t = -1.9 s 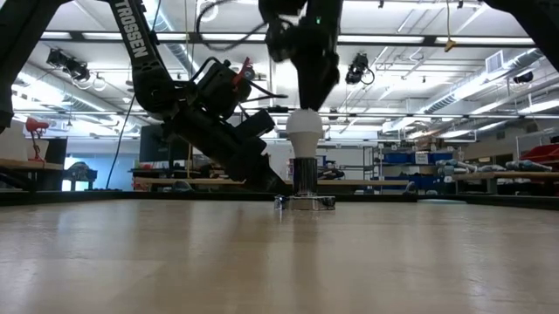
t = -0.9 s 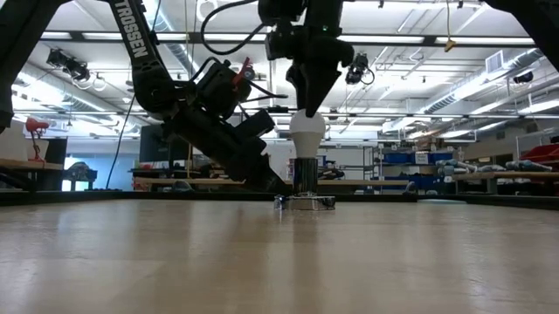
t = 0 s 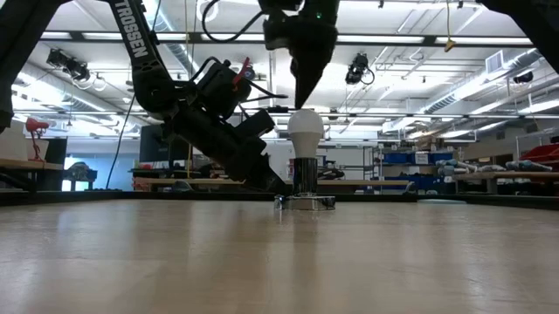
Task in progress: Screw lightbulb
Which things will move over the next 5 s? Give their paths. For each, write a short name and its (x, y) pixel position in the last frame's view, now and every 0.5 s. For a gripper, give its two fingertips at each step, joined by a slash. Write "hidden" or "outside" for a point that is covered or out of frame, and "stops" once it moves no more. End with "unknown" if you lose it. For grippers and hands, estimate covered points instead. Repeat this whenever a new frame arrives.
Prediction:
robot's right gripper: (299, 100)/(296, 107) (304, 120)/(301, 124) (296, 117)/(312, 124) (306, 105)/(298, 111) (305, 124)/(304, 128) (300, 123)/(315, 131) (310, 111)/(299, 116) (305, 128)/(313, 134) (304, 113)/(315, 122) (305, 121)/(296, 124) (299, 126)/(315, 132)

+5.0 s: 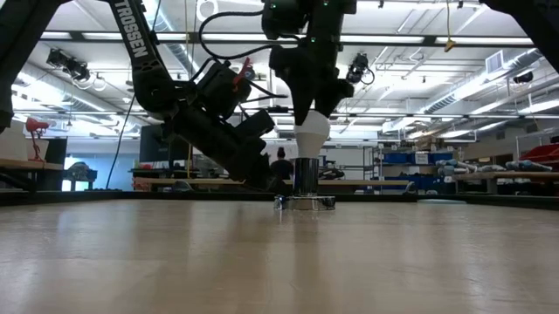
robot's right gripper: (299, 126)/(315, 132) (296, 102)/(303, 112) (310, 119)/(298, 123) (292, 123)/(308, 129) (295, 98)/(298, 107) (305, 118)/(297, 123) (298, 125)/(312, 131) (297, 102)/(293, 107) (307, 125)/(298, 127) (288, 121)/(303, 128) (302, 101)/(293, 106)

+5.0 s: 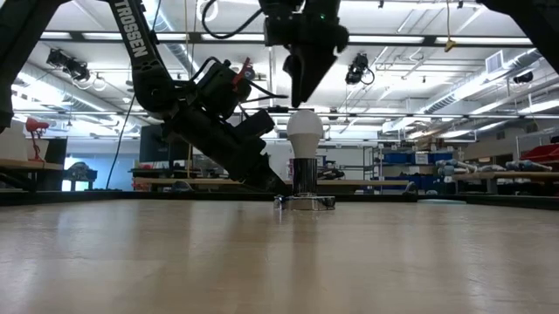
white lightbulb: (305, 133) (306, 133) (305, 133) (304, 134) (303, 134) (303, 134) (295, 134) stops
chrome lamp socket: (305, 186) (305, 186) (305, 186) (305, 186) (305, 186) (305, 186) (296, 186) stops
robot's left gripper: (288, 195)/(288, 195) (288, 195)/(288, 195) (288, 195)/(288, 195) (288, 195)/(288, 195) (288, 195)/(288, 195) (288, 195)/(288, 195) (282, 193)/(282, 193) (272, 183)/(272, 183) (266, 180)/(266, 180) stops
robot's right gripper: (302, 101)/(293, 106) (299, 121)/(297, 125) (290, 122)/(305, 129) (305, 104)/(297, 108) (299, 119)/(297, 123) (290, 112)/(300, 119) (296, 78)/(301, 87) (280, 80)/(280, 81) (289, 85)/(289, 85) (325, 83)/(325, 83) (361, 145)/(362, 145)

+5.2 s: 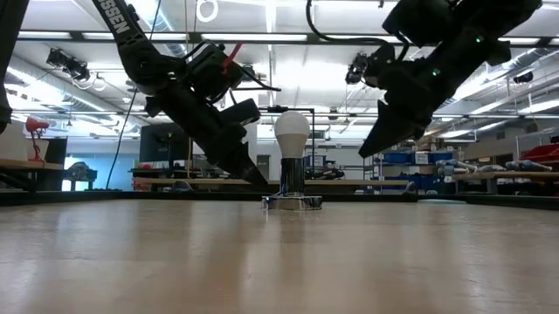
robot's left gripper: (265, 182)/(265, 182) (267, 180)/(267, 180) (270, 177)/(270, 177) (270, 186)/(270, 186) (275, 193)/(275, 193) stops
robot's right gripper: (360, 155)/(361, 155) (339, 137)/(340, 137) (326, 149)/(326, 149) (322, 157)/(323, 157) (313, 139)/(315, 141) (291, 60)/(300, 71) (287, 92)/(302, 106) (280, 117)/(298, 127) (287, 122)/(292, 126) (277, 95)/(286, 101) (279, 116)/(298, 126)

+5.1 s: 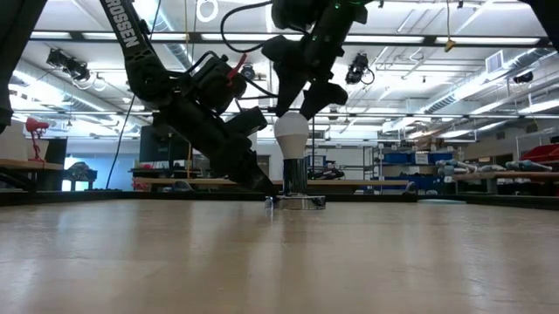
robot's right gripper: (279, 119)/(296, 129) (290, 121)/(288, 122) (286, 97)/(302, 108) (282, 116)/(298, 126) (291, 121)/(294, 128) (284, 89)/(291, 99) (284, 105)/(301, 116) (290, 121)/(301, 129) (295, 118)/(289, 119) (275, 103)/(297, 116) (289, 122)/(295, 127)

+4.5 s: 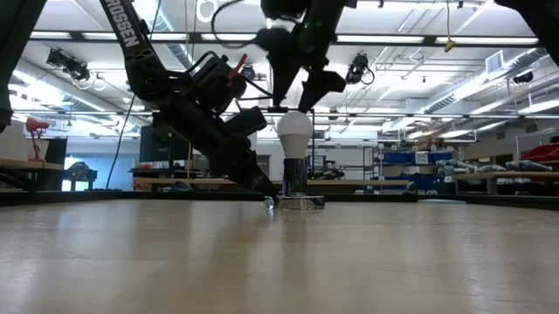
robot's right gripper: (275, 103)/(297, 116) (289, 122)/(295, 127) (283, 105)/(281, 106) (287, 111)/(305, 118) (293, 118)/(293, 121) (282, 93)/(284, 98) (285, 105)/(296, 110) (289, 121)/(299, 130) (286, 113)/(280, 117) (279, 113)/(300, 122) (290, 125)/(297, 129)

